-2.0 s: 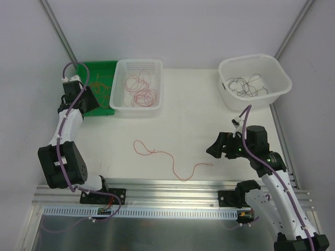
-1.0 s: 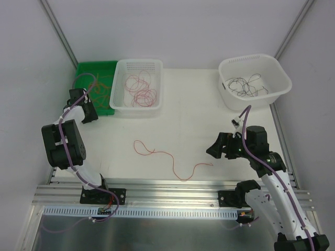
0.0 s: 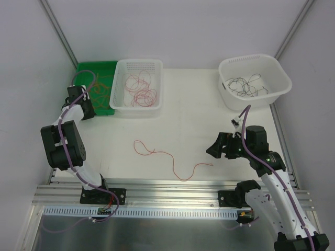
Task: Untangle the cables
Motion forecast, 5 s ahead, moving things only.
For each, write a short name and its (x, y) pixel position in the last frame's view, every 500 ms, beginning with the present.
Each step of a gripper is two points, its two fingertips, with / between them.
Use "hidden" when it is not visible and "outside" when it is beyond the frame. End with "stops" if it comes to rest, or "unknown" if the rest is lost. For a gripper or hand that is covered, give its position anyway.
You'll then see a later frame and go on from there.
thin orange cable: (172, 157) (172, 157) (172, 157) (172, 157) (172, 157) (172, 157) (172, 157) (172, 157) (172, 157) (172, 157) (167, 163)
robot's left gripper: (92, 116)/(92, 116) (89, 113)/(91, 112) (87, 108)/(92, 106) (91, 108)/(92, 108) (86, 92)/(87, 91) (84, 88)/(93, 85) (110, 95)/(128, 93) (155, 146)/(170, 154) (168, 160)/(180, 165) (171, 167)/(176, 169) (169, 165)/(169, 165)
robot's right gripper: (207, 151)/(221, 150) (207, 151)/(221, 150) (207, 151)/(221, 150) (207, 151)/(221, 150) (207, 151)/(221, 150) (208, 152)/(222, 153) (206, 154)/(221, 155) (209, 153)/(225, 153) (211, 154)/(228, 154) stops

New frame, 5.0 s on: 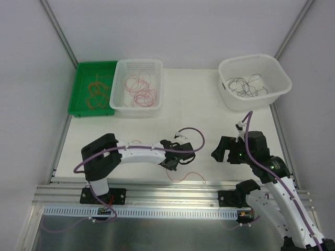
thin orange cable: (166, 164) (154, 152) (129, 114) (105, 84) (96, 78) (95, 83) (95, 86) stops
robot's left gripper: (168, 165)/(169, 165) (153, 136)/(153, 136) (115, 91)/(116, 91) (82, 54)/(83, 54) (72, 47)/(72, 47) (90, 73)/(90, 73) (98, 90)/(100, 89) (81, 85)/(96, 77) (74, 104)/(95, 98) (76, 141)/(100, 141) (75, 152)/(97, 151)
robot's right gripper: (212, 154)/(228, 155) (212, 154)/(229, 155) (212, 154)/(228, 155) (211, 153)/(227, 154) (210, 153)/(226, 152) (208, 152)/(224, 151) (209, 152)/(224, 151) (216, 153)/(232, 152) (237, 150)/(257, 149) (259, 157)/(282, 160) (265, 157)/(289, 162)

